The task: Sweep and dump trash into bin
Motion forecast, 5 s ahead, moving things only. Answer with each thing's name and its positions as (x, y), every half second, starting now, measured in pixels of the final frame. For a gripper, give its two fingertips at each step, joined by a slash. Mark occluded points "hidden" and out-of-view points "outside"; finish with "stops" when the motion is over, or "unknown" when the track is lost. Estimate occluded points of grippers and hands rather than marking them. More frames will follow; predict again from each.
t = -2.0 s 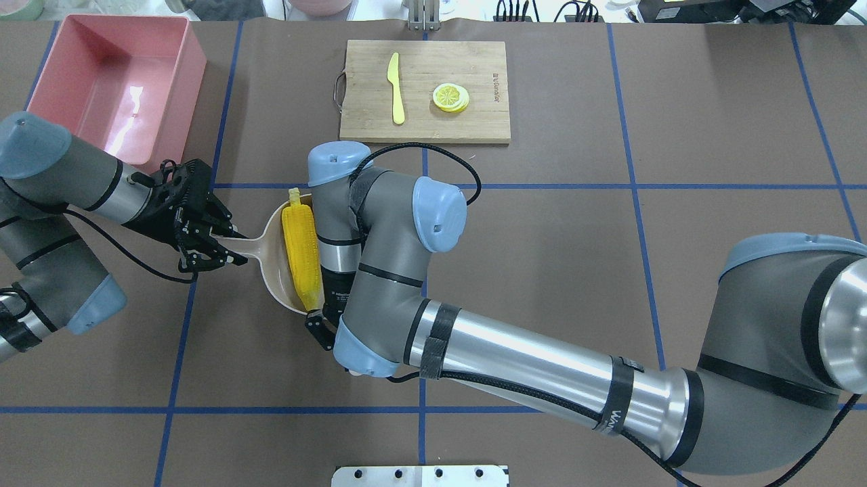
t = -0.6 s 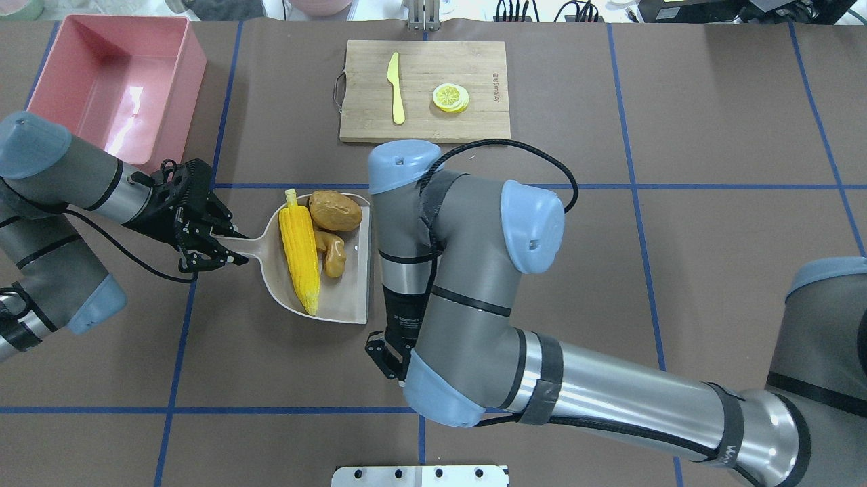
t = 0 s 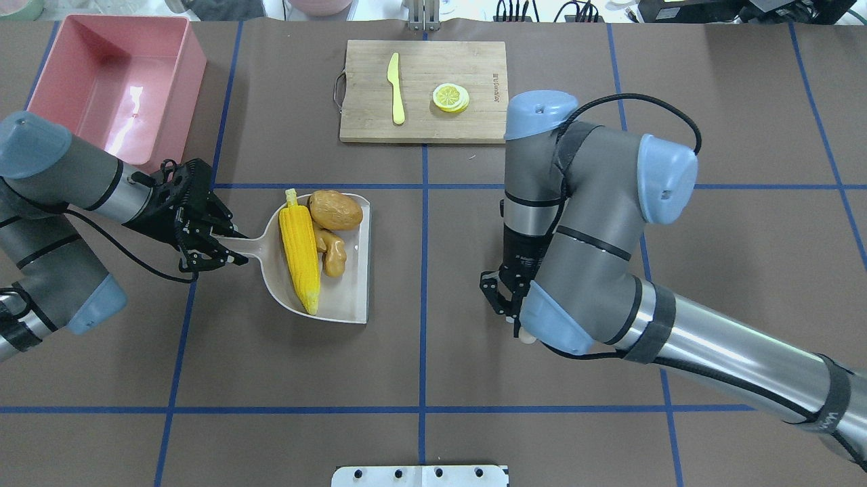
white dustpan: (301, 254) (301, 254) (302, 252) (279, 210) (251, 166) (167, 109) (73, 82) (22, 75) (19, 83) (43, 95) (41, 103)
white brush with black bristles: (523, 249) (653, 223) (750, 231) (775, 250) (798, 267) (802, 271) (803, 277) stops
yellow corn cob: (301, 253) (301, 253) (301, 252) (278, 209) (249, 165) (164, 108) (62, 80) (9, 70) (2, 72) (36, 75) (137, 78)
brown potato: (335, 211) (335, 211) (337, 207) (313, 161) (282, 113) (189, 54) (74, 26) (12, 23) (8, 35) (44, 48) (161, 75)
tan ginger root: (331, 252) (331, 252) (334, 250) (311, 205) (284, 159) (203, 97) (100, 63) (45, 53) (44, 60) (81, 73) (150, 103)
robot's left gripper: (252, 247)/(249, 263) (252, 247)/(249, 264) (253, 247)/(249, 264) (241, 224)/(238, 242) (195, 169)/(194, 187) (108, 126)/(110, 142) outside outside outside outside outside
robot's right gripper: (520, 336)/(538, 337) (656, 306)/(674, 306) (760, 319)/(777, 319) (806, 338)/(821, 337) (817, 349)/(832, 348) (821, 353)/(837, 352) (826, 361)/(841, 360) (826, 364)/(842, 363) (813, 360)/(861, 358) (822, 361)/outside outside

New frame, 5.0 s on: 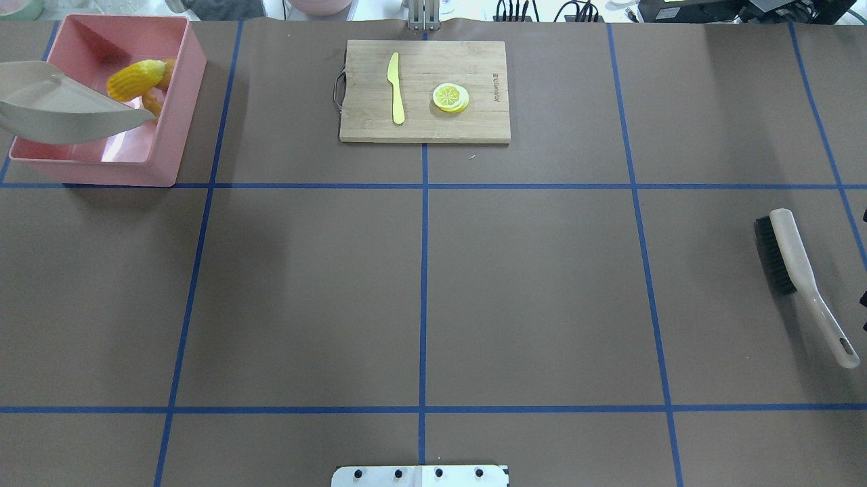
white dustpan: (41, 103) (41, 103) (49, 94) (69, 71) (77, 51) (93, 56) (134, 88) (186, 138) (229, 176) (251, 200) (261, 220)
robot's left gripper: outside outside outside outside/(2, 86) outside/(6, 79) (10, 64)/(12, 81) (70, 107)/(68, 128) (122, 141)/(116, 162) (168, 172)/(165, 191) (205, 199)/(201, 216) (211, 210)/(206, 227)

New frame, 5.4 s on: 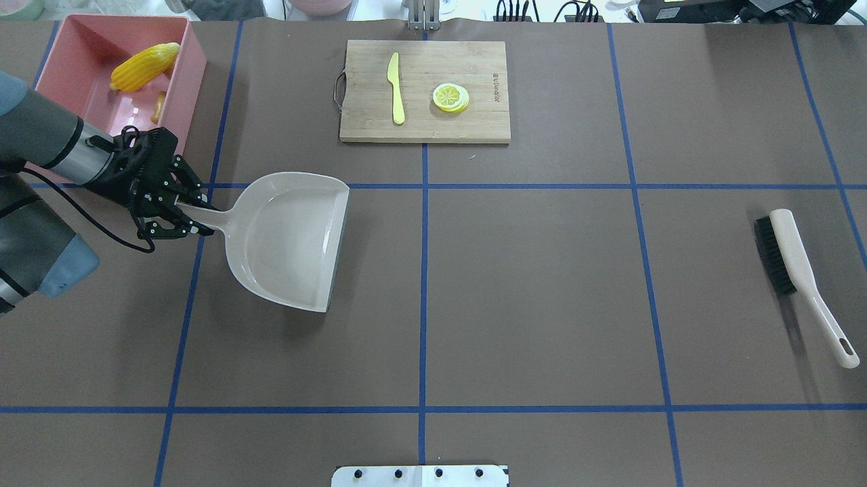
robot's left gripper: (225, 219)/(219, 235) (236, 222)/(231, 238) (239, 221)/(233, 242) (238, 206)/(224, 252) (236, 196)/(223, 244) (168, 117)/(172, 163) (51, 81)/(86, 104) outside outside outside outside

